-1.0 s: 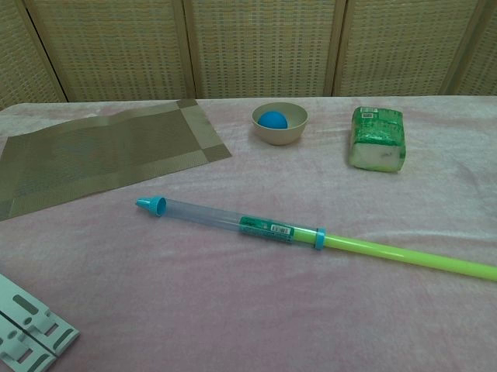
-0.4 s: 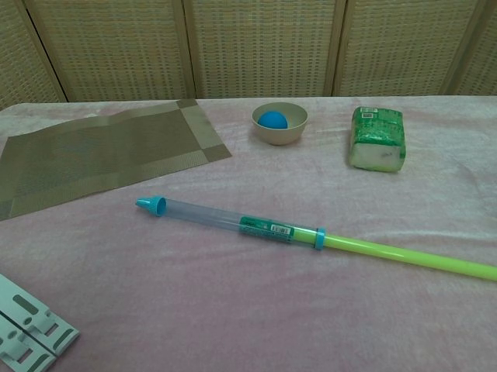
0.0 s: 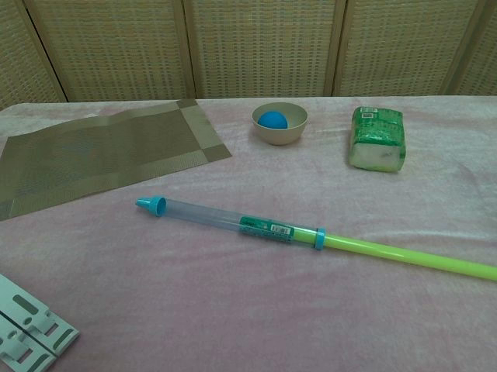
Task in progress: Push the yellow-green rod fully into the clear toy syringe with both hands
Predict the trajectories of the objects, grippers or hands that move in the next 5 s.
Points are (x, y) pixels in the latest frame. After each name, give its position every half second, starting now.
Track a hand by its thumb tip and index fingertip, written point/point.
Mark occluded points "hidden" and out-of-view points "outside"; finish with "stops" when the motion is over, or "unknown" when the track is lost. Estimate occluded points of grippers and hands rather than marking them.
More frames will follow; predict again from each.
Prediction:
clear toy syringe with yellow-green rod: (330, 241) (330, 241) (330, 241) (329, 240) (332, 241) (332, 241) (318, 229) (314, 191) (307, 169) (303, 160) (297, 157)
right robot hand: outside outside (495, 281)/(492, 250) outside outside outside (495, 258)/(493, 241) (486, 219)/(485, 202) (483, 186)/(481, 168) (478, 174)/(474, 157) (474, 170)/(471, 153)

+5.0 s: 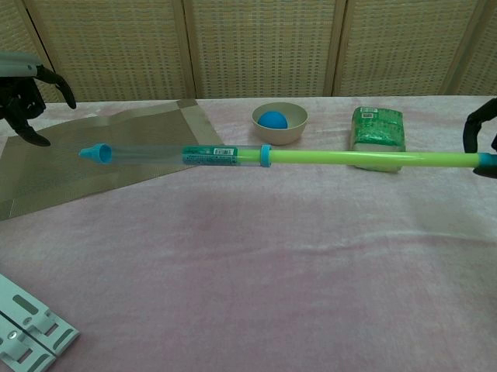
clear toy syringe with yellow-green rod: (297, 157) (304, 151) (300, 155) (300, 153) (299, 157) (294, 165) (286, 166) (300, 188) (301, 235) stops
left robot hand: (48, 144)/(74, 107) (89, 157)/(109, 129) (105, 164)/(121, 139) (112, 159)/(120, 140) (122, 159)/(129, 139) (141, 167)/(148, 146) (152, 170)/(159, 149) (146, 180)/(164, 150) (105, 202)/(150, 144) (80, 194)/(130, 119) outside
right robot hand: (474, 170)/(471, 153) (484, 167)/(481, 150) (482, 171)/(479, 153) (478, 169)/(474, 151) (453, 179)/(448, 160) (416, 186)/(410, 167) (393, 185)/(388, 166) (398, 192)/(391, 173) (455, 224)/(414, 179) (495, 213)/(448, 157) outside

